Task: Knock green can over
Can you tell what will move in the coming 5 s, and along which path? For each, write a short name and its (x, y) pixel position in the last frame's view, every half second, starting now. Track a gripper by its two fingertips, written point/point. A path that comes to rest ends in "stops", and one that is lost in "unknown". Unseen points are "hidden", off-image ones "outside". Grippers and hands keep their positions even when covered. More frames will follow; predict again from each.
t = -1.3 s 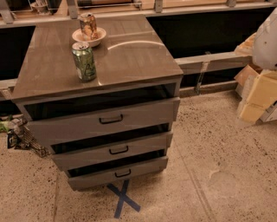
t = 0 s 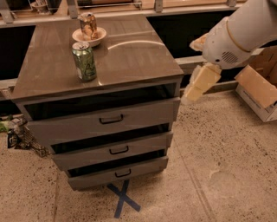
green can: (84, 62) (84, 62) (84, 62) (84, 62) (84, 62) (84, 62) (84, 62) (84, 62) (84, 60) (87, 54) (90, 43)
robot gripper: (184, 102)/(191, 46) (164, 97)/(172, 45) (144, 92)/(152, 44) (130, 90)/(139, 44) (120, 87)/(130, 43) (109, 85)/(122, 45) (96, 82)/(111, 44) (82, 76)/(99, 43) (73, 65)/(83, 46) (76, 60)/(83, 43) (80, 52)/(85, 33)

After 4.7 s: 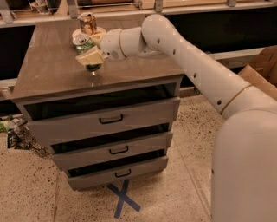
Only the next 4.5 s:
green can: (87, 52) (93, 43) (100, 41) (103, 57) (102, 64) (102, 66) (101, 68) (100, 71) (101, 72) (102, 73)
robot gripper: (77, 59)/(84, 42) (84, 52)/(87, 33) (95, 52)/(94, 34) (101, 69)/(95, 49) (103, 78)/(94, 57) (103, 80)/(94, 59) (103, 81)/(93, 56) (104, 82)/(92, 51) (106, 84)/(92, 45) (107, 83)/(95, 43)

